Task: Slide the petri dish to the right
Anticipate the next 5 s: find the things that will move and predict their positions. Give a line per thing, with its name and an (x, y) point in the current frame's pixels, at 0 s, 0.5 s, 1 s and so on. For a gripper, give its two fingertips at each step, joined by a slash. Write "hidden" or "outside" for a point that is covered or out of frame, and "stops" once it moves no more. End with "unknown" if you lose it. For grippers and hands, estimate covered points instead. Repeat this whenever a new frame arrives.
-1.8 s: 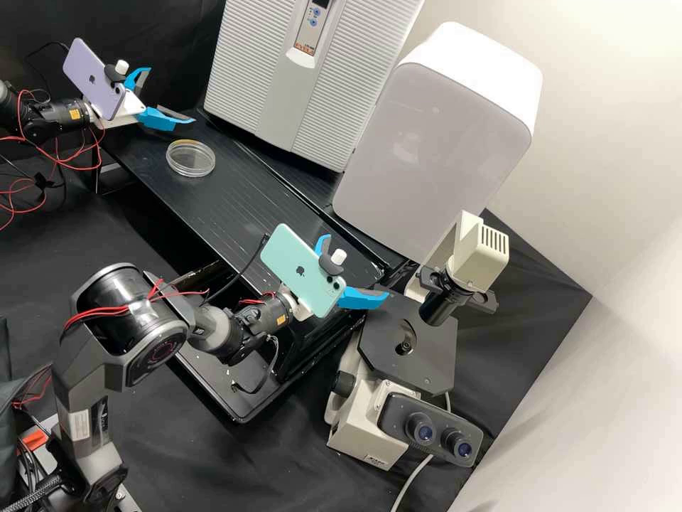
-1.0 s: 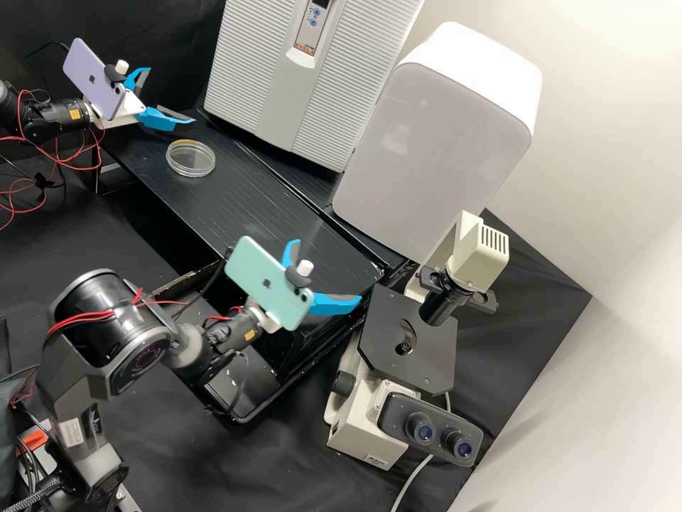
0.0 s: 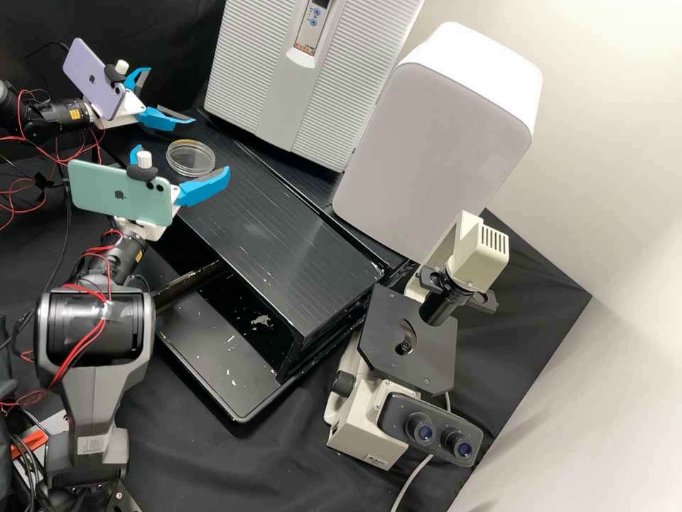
clear petri dish: (191, 158) (191, 158) (191, 158) (191, 158) (191, 158) (191, 158) (192, 158) (195, 159) (205, 167) (222, 182) (238, 197)
robot's right gripper: (227, 171)/(139, 148) (228, 175)/(146, 151) (231, 167)/(152, 141) (237, 178)/(163, 147) (231, 173)/(156, 143) (226, 167)/(170, 147) (228, 168)/(173, 148) (225, 172)/(171, 152) (231, 181)/(178, 159) (250, 202)/(197, 180) (272, 222)/(220, 199)

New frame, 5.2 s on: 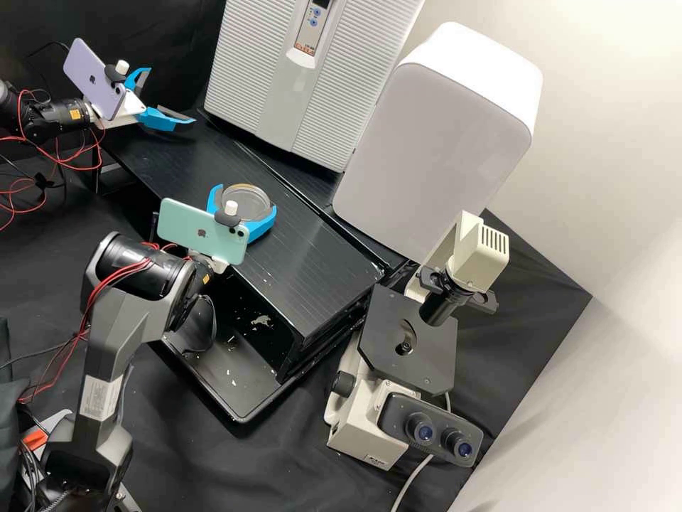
clear petri dish: (245, 204) (263, 221) (276, 242) (273, 244) (271, 246) (272, 252) (281, 256) stops
black two-tier shelf: (239, 243) (239, 243) (234, 248) (232, 253) stops
robot's right gripper: (276, 227)/(223, 204) (293, 248)/(242, 221) (305, 272)/(253, 243) (300, 278)/(246, 251) (308, 287)/(234, 252) (319, 302)/(249, 257) (326, 325)/(260, 270) (316, 314)/(247, 261) (306, 289)/(238, 244) (305, 276)/(255, 242) (305, 277)/(255, 244)

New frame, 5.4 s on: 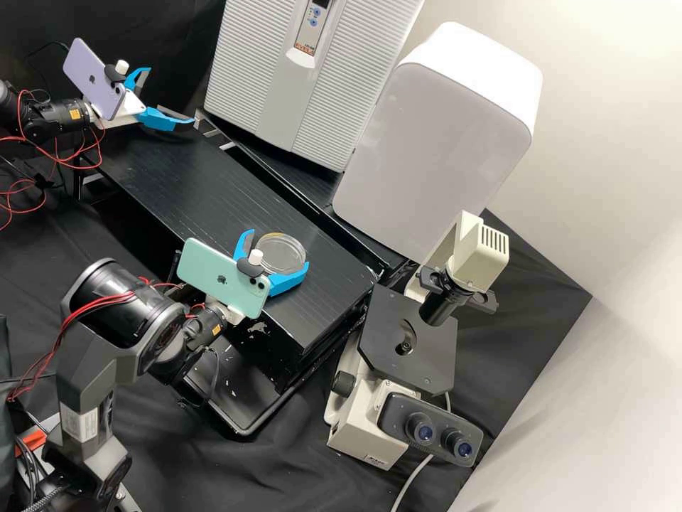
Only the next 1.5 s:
clear petri dish: (280, 255) (278, 254) (280, 260) (291, 271)
robot's right gripper: (306, 277)/(256, 244) (306, 277)/(256, 244) (307, 287)/(257, 253) (317, 298)/(266, 264)

